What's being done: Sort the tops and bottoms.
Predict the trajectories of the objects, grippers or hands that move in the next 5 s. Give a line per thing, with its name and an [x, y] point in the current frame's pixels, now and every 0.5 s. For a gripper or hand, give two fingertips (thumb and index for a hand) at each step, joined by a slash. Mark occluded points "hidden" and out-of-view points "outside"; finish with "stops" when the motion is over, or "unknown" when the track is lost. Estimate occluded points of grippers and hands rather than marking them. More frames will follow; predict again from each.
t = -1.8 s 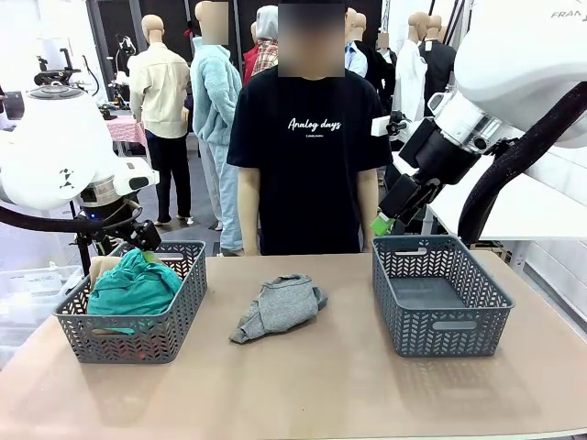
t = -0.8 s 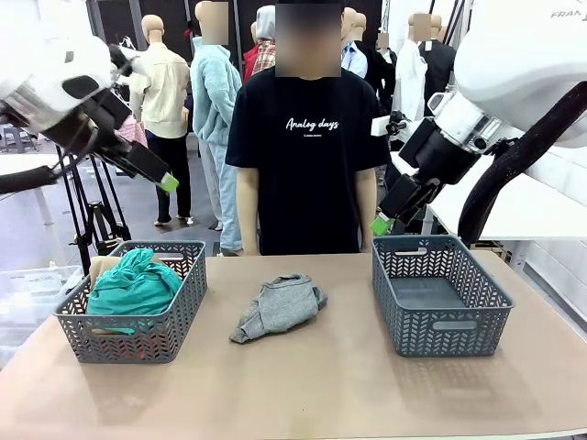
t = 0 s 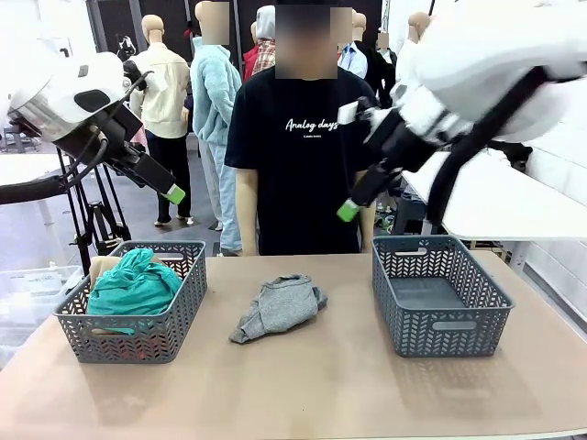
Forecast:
gray garment: [281, 307] [281, 307] [281, 307] [281, 307] [281, 307] [280, 309] [279, 310] [278, 308] [282, 294] [291, 253] [294, 240]
robot's right gripper: [369, 205]/[348, 217] [308, 216]/[291, 225] [309, 246]/[289, 257] [310, 258]/[290, 270] [309, 268]/[289, 281] [309, 287]/[289, 300] [303, 293]/[289, 303] [298, 297]/[293, 300] [297, 290]/[293, 292] [311, 235]/[308, 237] [315, 222]/[311, 225]

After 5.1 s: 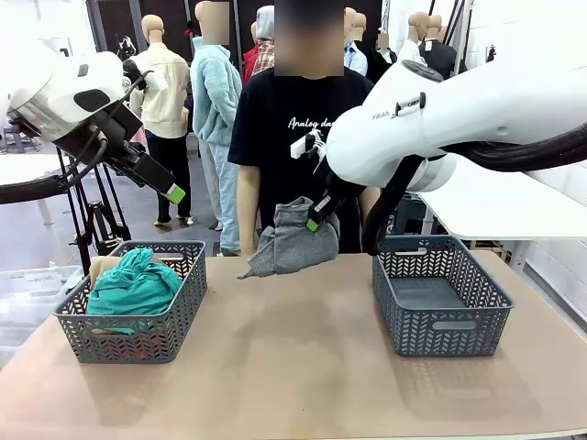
gray garment: [294, 239] [292, 237] [292, 237] [292, 237] [292, 237] [292, 237] [292, 237] [292, 237] [281, 234] [219, 218] [184, 225]
hand on the left: outside outside outside [134, 206]/[127, 210] [138, 208]/[131, 222] [142, 212]/[135, 229] [144, 210]/[138, 227] [146, 211]/[139, 228] [147, 209]/[140, 226] [145, 202]/[138, 220] outside
robot's left gripper: [179, 196]/[147, 180] [179, 196]/[147, 180] [179, 196]/[147, 180] [179, 196]/[147, 180] [179, 196]/[147, 180] [179, 196]/[147, 180] [175, 194]/[144, 178] [113, 147]/[83, 133] [94, 150]/[64, 138] stops
robot's right gripper: [315, 225]/[312, 227] [313, 223]/[309, 226] [313, 223]/[309, 226] [313, 223]/[309, 226] [313, 223]/[309, 226] [313, 223]/[309, 226] [313, 223]/[309, 226] [313, 223]/[309, 226] [307, 222]/[303, 225] [244, 197]/[240, 200] [198, 209]/[194, 212]

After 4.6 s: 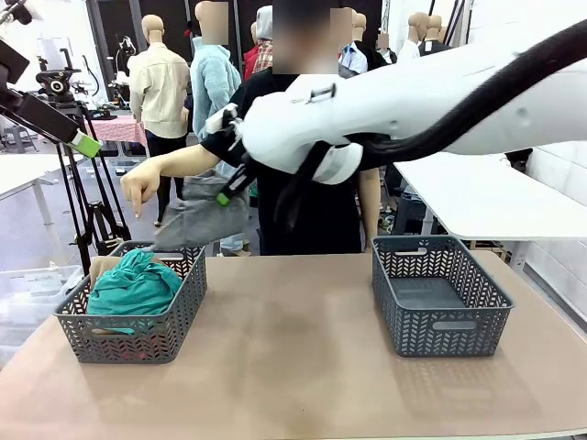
gray garment: [205, 214] [179, 228] [154, 242] [137, 257] [134, 268] [133, 269] [136, 267] [139, 264] stops
robot's right gripper: [231, 197]/[227, 200] [201, 206]/[198, 209] [194, 206]/[191, 209] [163, 241]/[160, 245] [158, 269]/[155, 272] [158, 273]/[156, 276] [160, 248]/[150, 258] [168, 227]/[150, 244] stops

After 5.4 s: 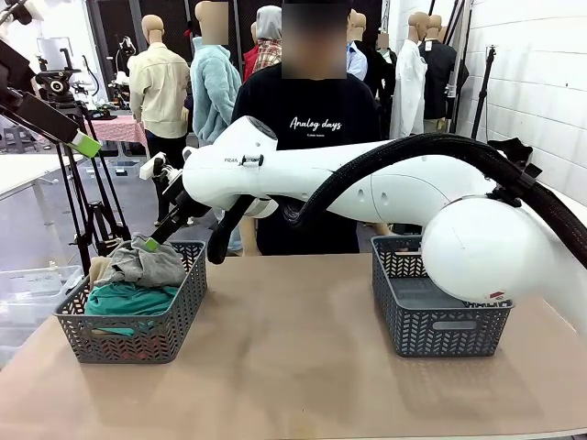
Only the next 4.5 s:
robot's right gripper: [171, 226]/[153, 244] [171, 226]/[153, 244] [171, 226]/[153, 244] [171, 226]/[153, 244] [171, 226]/[153, 244] [171, 226]/[153, 244] [174, 220]/[156, 238] [236, 211]/[215, 229] [308, 216]/[277, 234] [308, 222]/[276, 239]

